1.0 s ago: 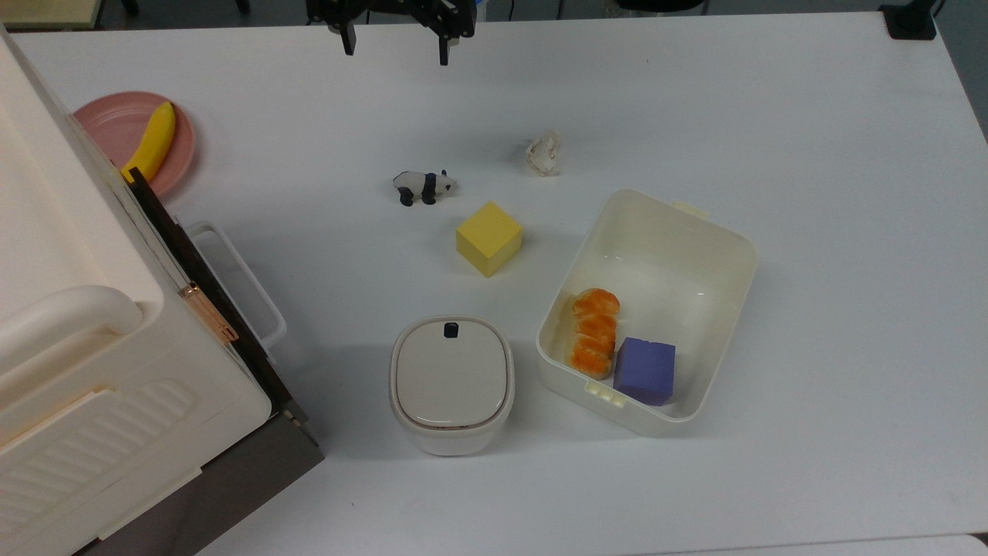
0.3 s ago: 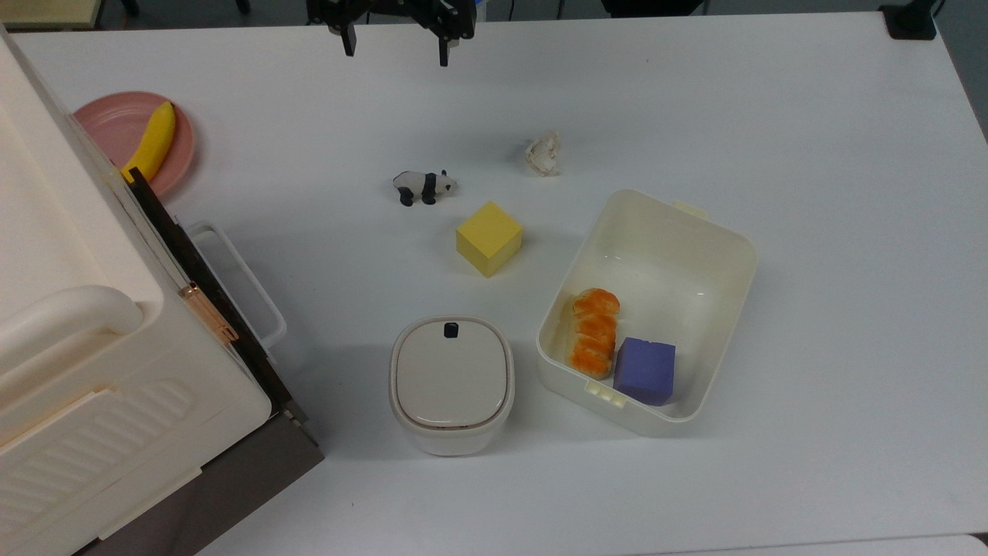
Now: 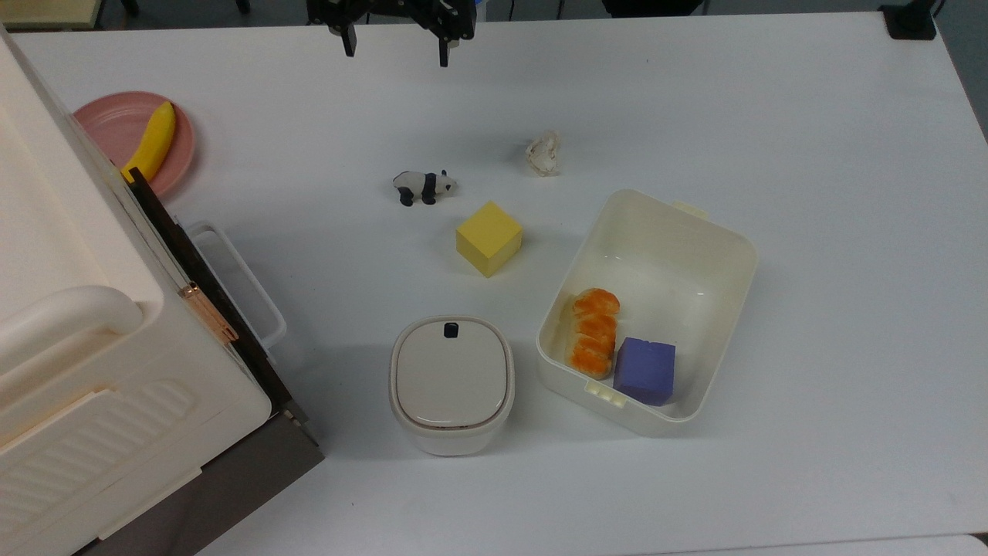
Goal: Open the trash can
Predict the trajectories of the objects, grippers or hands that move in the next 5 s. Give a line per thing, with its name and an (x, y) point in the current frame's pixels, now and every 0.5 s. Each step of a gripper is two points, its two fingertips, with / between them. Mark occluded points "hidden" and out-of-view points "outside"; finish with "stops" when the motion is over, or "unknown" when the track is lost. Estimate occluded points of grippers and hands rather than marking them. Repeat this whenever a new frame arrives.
gripper: (357, 53)/(442, 62) (358, 53)/(442, 62) (361, 61)/(445, 70) (370, 94)/(454, 102) (383, 117)/(465, 124) (385, 124)/(463, 131) (415, 189)/(442, 191) (458, 276)/(471, 276) (448, 344)/(460, 345) (446, 352)/(457, 353) (423, 266)/(448, 270)

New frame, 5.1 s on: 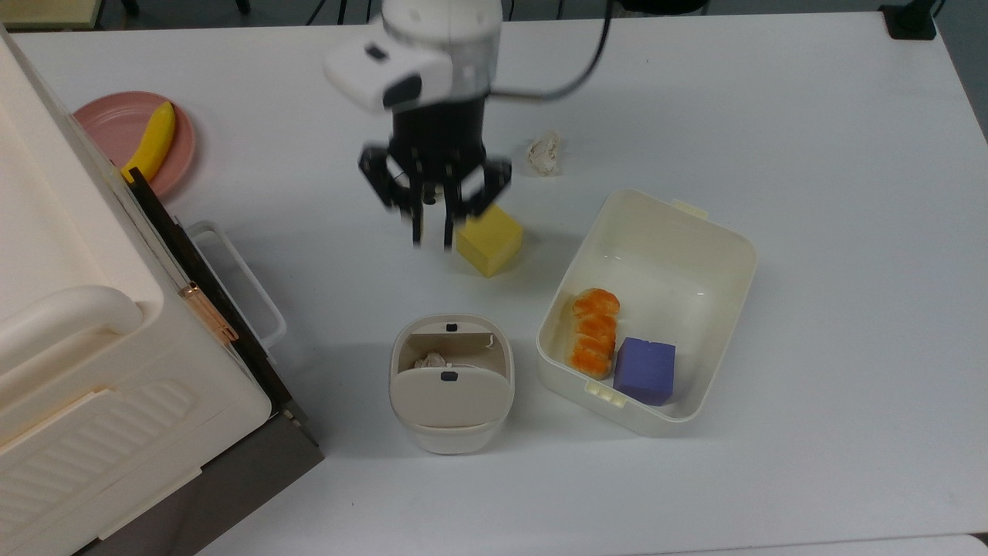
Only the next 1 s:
gripper: (419, 243)/(447, 247) (370, 75)/(458, 82) (362, 59)/(448, 67)

